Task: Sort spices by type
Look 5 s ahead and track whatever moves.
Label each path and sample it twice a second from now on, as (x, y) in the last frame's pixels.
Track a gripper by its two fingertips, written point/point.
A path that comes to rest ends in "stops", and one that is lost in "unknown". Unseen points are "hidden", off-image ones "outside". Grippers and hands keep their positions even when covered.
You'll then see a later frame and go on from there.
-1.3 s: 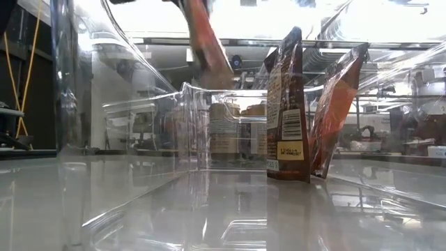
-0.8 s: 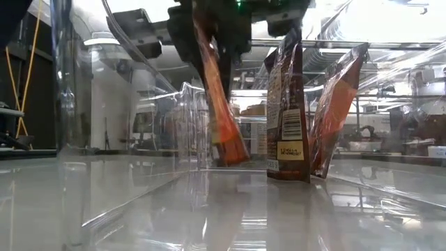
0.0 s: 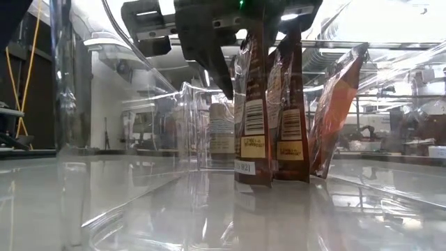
robot's left gripper: (257, 86)/(231, 91) (266, 35)/(241, 42) (173, 45)/(167, 40) (152, 31)/(152, 31) (132, 50)/(132, 50) (128, 55)/(128, 55) (128, 57)/(128, 57) (128, 57)/(128, 57) (128, 57)/(128, 57) (128, 57)/(128, 57) (119, 44)/(119, 44)
robot's right gripper: outside outside outside outside outside outside (355, 15)/(367, 28) (336, 66)/(336, 76) (350, 70)/(350, 70) (352, 93)/(351, 94) (355, 54)/(354, 55)

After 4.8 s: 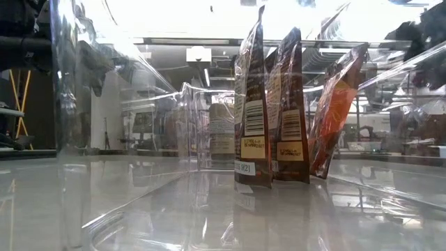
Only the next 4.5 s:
robot's left gripper: (127, 57)/(127, 57) (117, 41)/(117, 41) (113, 42)/(113, 42) (111, 55)/(111, 55) stops
robot's right gripper: (352, 86)/(351, 87) (356, 50)/(355, 51) (355, 52)/(355, 53) (355, 55)/(355, 56) (356, 60)/(355, 61) stops

